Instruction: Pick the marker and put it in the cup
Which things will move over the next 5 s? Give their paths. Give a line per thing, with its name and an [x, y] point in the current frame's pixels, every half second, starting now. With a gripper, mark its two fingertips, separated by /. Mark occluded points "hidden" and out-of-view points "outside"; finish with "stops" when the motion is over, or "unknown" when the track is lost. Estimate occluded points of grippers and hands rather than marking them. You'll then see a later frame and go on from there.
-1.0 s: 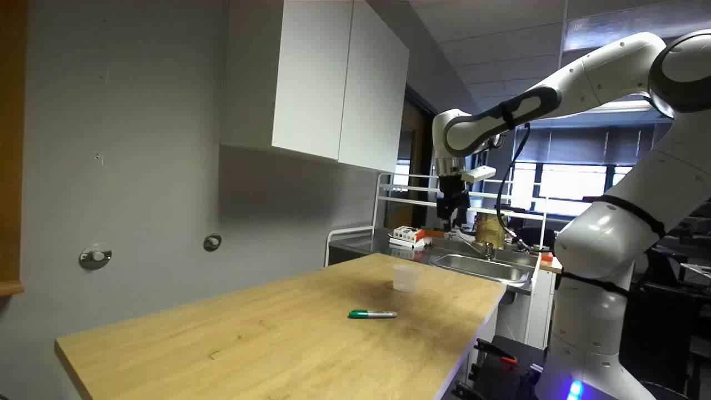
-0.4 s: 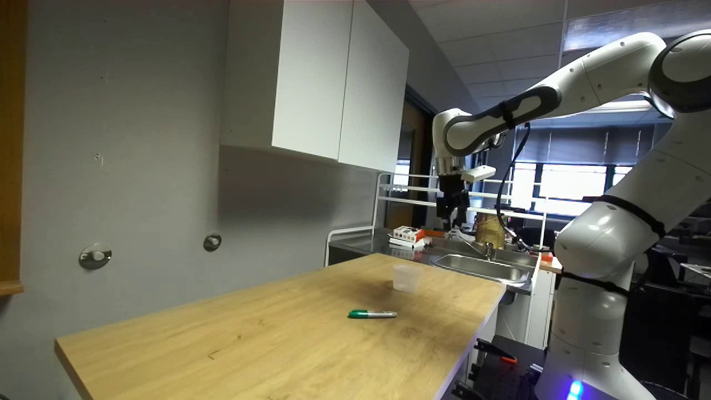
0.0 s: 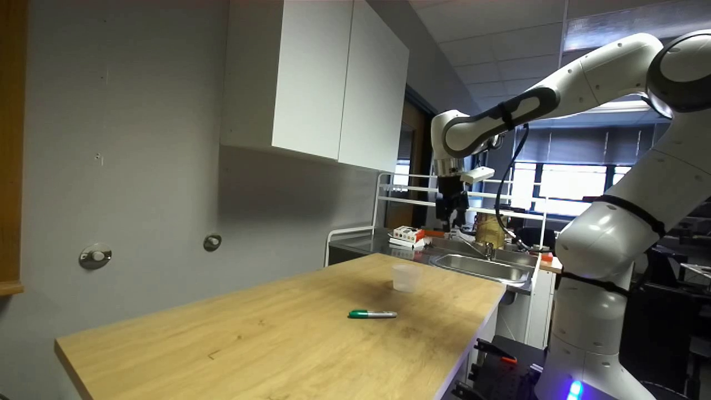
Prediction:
green marker: [372, 314] [372, 314] [372, 314] [372, 314] [372, 314] [372, 314] [372, 314] [372, 313] [373, 296] [373, 279] [381, 258]
gripper: [462, 223]/[448, 231] [446, 229]/[434, 238] [410, 234]/[406, 246] [382, 245]/[386, 256] [369, 269]/[378, 279] [368, 290]/[379, 299] [368, 305]/[381, 312] [367, 312]/[378, 318] [369, 312]/[373, 314] [369, 289]/[371, 291] [379, 250]/[379, 252]

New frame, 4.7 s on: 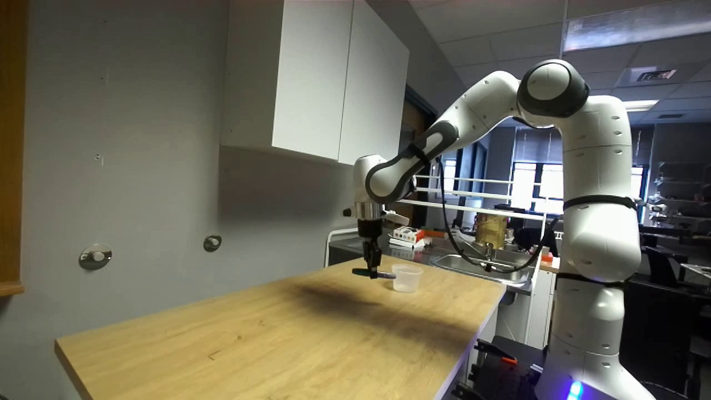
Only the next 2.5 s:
green marker: [373, 273] [385, 250] [394, 231] [392, 239] [395, 253] [399, 267]
gripper: [372, 275]/[373, 277] [384, 241]/[383, 243] [395, 230]/[393, 232] [390, 240]/[387, 241] [396, 251]/[393, 252] [403, 253]/[399, 254]

